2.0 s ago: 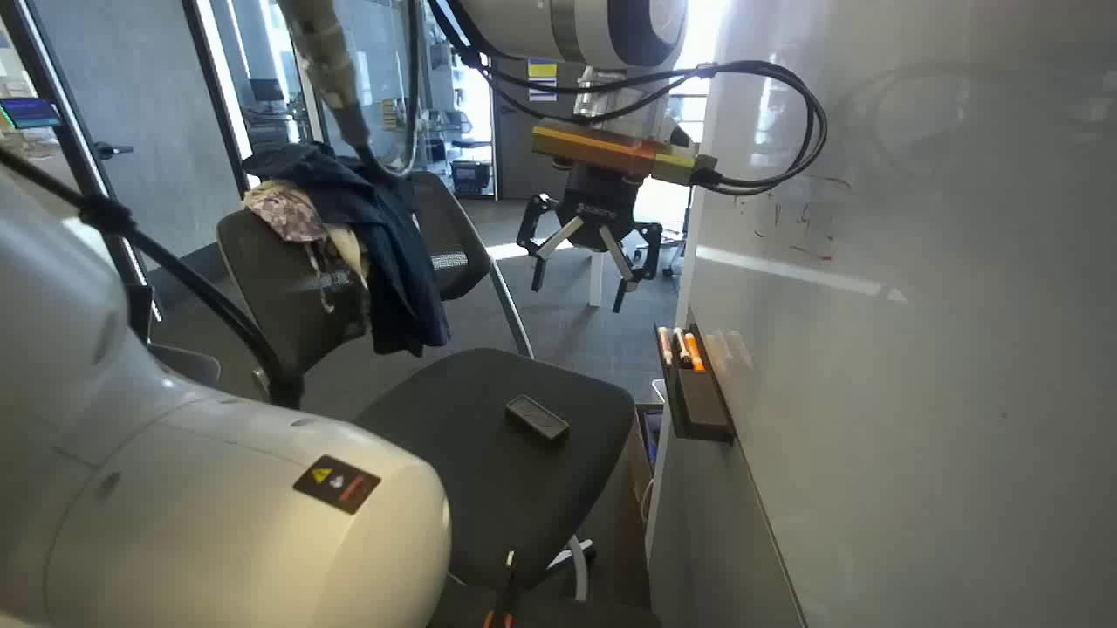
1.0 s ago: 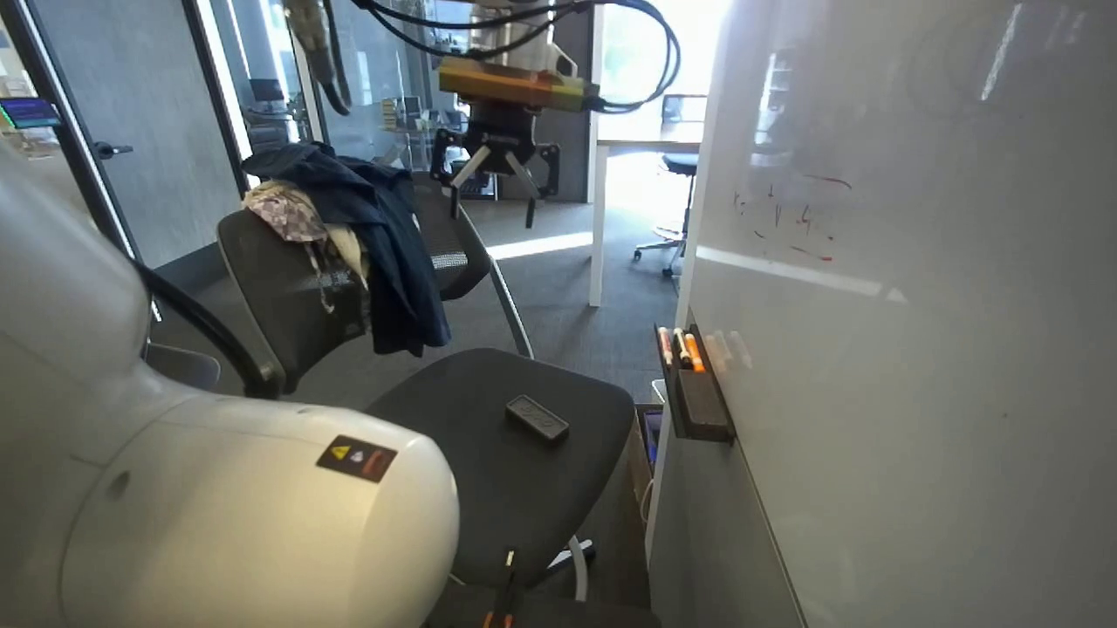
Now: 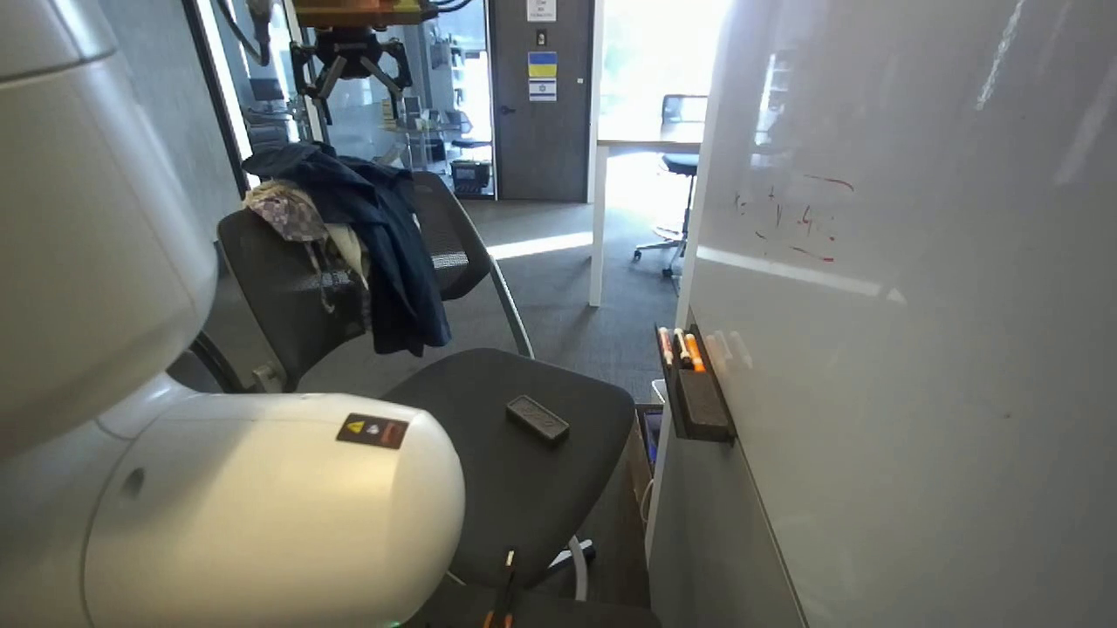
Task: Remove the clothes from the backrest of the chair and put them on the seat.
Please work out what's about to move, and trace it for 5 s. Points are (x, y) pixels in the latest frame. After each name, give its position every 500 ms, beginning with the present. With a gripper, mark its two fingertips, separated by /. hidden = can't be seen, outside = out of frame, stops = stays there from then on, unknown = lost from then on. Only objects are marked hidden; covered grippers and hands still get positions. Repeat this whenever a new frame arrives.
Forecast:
dark blue garment: (372, 232) (372, 232) (372, 232) (373, 235) (380, 238) (399, 240) (429, 285) (426, 321) (430, 347) (430, 359) (439, 376)
gripper: (394, 117)/(335, 124) (349, 135)/(292, 146) (328, 172)/(271, 184) (328, 179)/(299, 187) (322, 181)/(316, 183) (390, 159)/(385, 160) (450, 204)/(444, 205) (437, 265)/(431, 265) (427, 270)/(421, 270) (411, 271)/(406, 272) (439, 302)/(434, 302)

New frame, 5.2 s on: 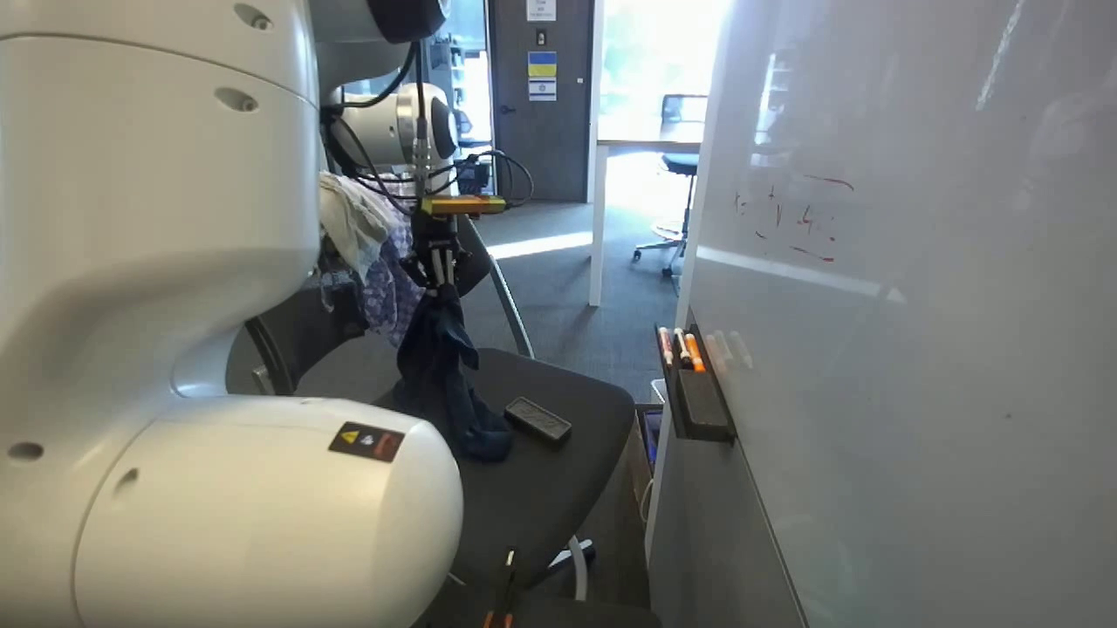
cream garment: (339, 213) (339, 213) (339, 213) (339, 213) (339, 213) (339, 213) (339, 217) (339, 223) (339, 229) (339, 210) (349, 177)
floral patterned garment: (293, 220) (293, 220) (293, 220) (293, 220) (293, 220) (293, 220) (294, 221) (294, 222) (295, 223) (312, 209) (345, 189)
gripper: (446, 310)/(441, 311) (458, 303)/(433, 307) (464, 234)/(415, 237) (399, 126)/(342, 132) (346, 128)/(289, 139) (338, 163)/(293, 179) (330, 188)/(291, 209) (324, 202)/(298, 216) (316, 210)/(310, 213) (326, 197)/(321, 200) (370, 139)/(366, 141)

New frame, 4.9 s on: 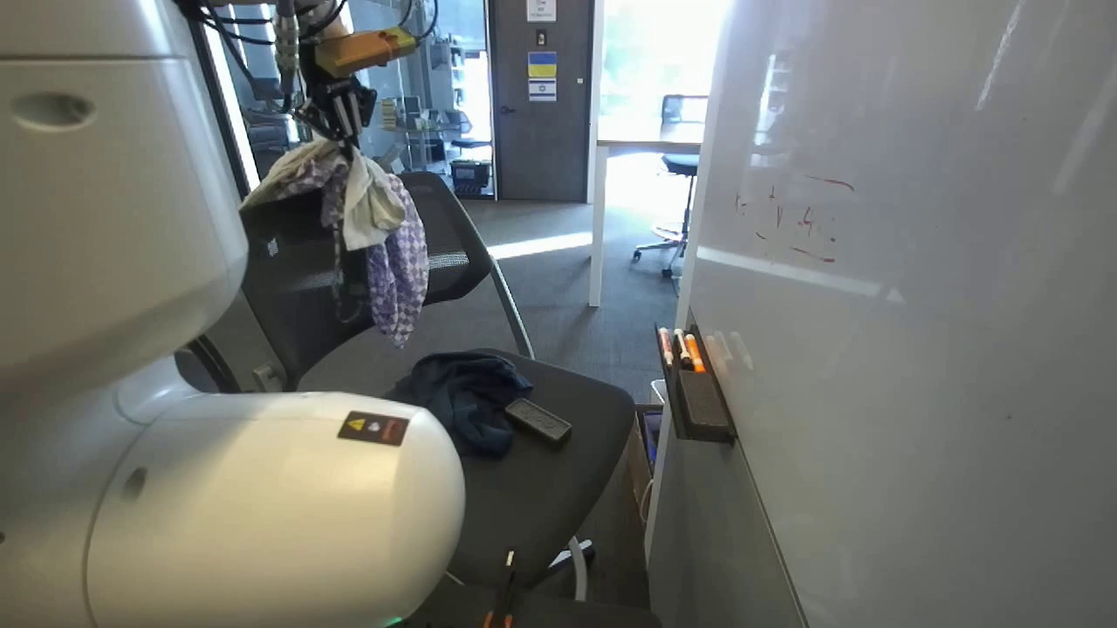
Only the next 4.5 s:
cream garment: (340, 190) (377, 143) (452, 124) (440, 172) (424, 262) (414, 311) (430, 349) (436, 370) stops
purple checkered cloth: (393, 253) (432, 248) (504, 232) (480, 297) (460, 351) (456, 375) (459, 388) stops
floral patterned garment: (328, 195) (392, 175) (459, 180) (427, 246) (414, 322) (407, 352) (410, 367) (406, 383) stops
gripper: (356, 157)/(351, 159) (412, 88)/(407, 91) (463, 55)/(457, 58) (452, 110)/(446, 113) (432, 211)/(426, 213) (418, 264)/(413, 266) (440, 306)/(435, 308) (451, 295)/(424, 302) (467, 239)/(416, 244) (478, 191)/(419, 190)

